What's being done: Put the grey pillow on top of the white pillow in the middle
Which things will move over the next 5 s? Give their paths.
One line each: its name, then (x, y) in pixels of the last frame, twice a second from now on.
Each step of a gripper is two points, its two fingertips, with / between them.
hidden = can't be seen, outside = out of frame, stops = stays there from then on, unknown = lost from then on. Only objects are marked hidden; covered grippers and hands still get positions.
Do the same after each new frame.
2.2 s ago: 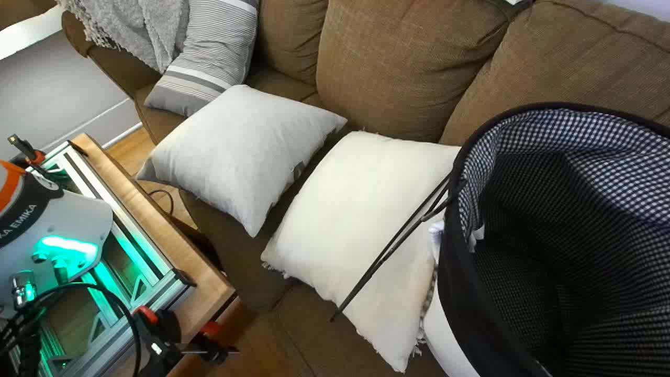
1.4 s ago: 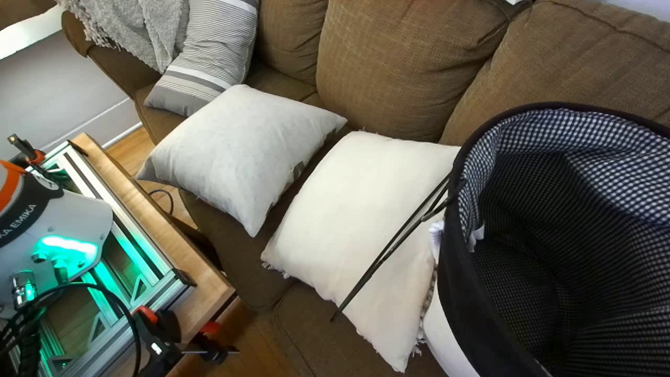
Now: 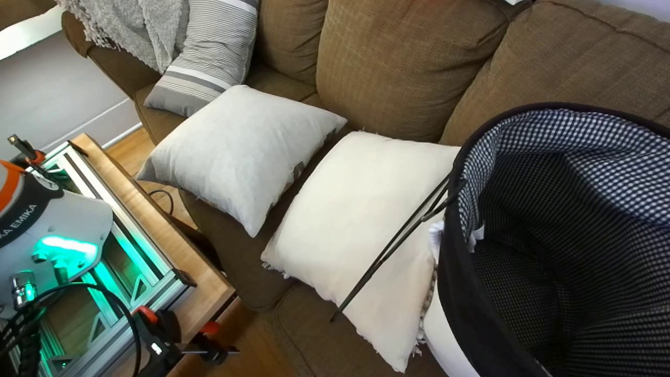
gripper: outside (211, 51)/(188, 36) (205, 59)/(181, 44) (225, 57)/(196, 49) (238, 60)/(209, 55) (247, 50)/(218, 49) (254, 47)/(229, 49) (245, 52)/(221, 54) (244, 49)/(220, 51) (246, 53)/(221, 48) (252, 51)/(228, 43)

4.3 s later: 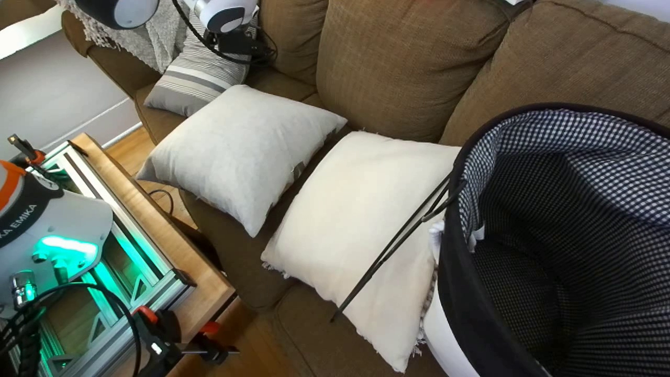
grey striped pillow: (211, 52) (211, 52) (211, 52) (211, 52) (210, 52) (210, 52) (209, 51) (209, 45) (217, 34) (233, 26) (252, 33)
gripper: (239, 50)/(214, 49) (255, 55)/(231, 49) (240, 46)/(216, 37) (235, 50)/(213, 44) (224, 50)/(216, 49) (220, 48)/(219, 48) (220, 44)/(220, 44) (217, 31)/(217, 31) (210, 2)/(209, 2) outside outside

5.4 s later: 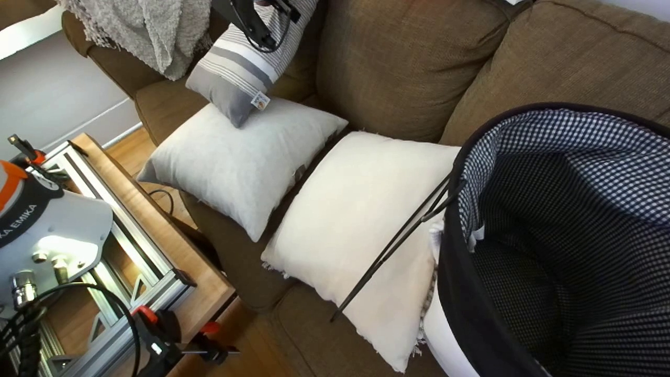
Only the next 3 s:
grey striped pillow: (267, 38) (272, 44) (277, 51) (282, 57) stops
gripper: (285, 8)/(285, 8) (271, 43)/(271, 43) (281, 66)/(281, 66) (294, 76)/(294, 76) (302, 68)/(302, 68) (297, 69)/(297, 66) (303, 90)/(301, 78)

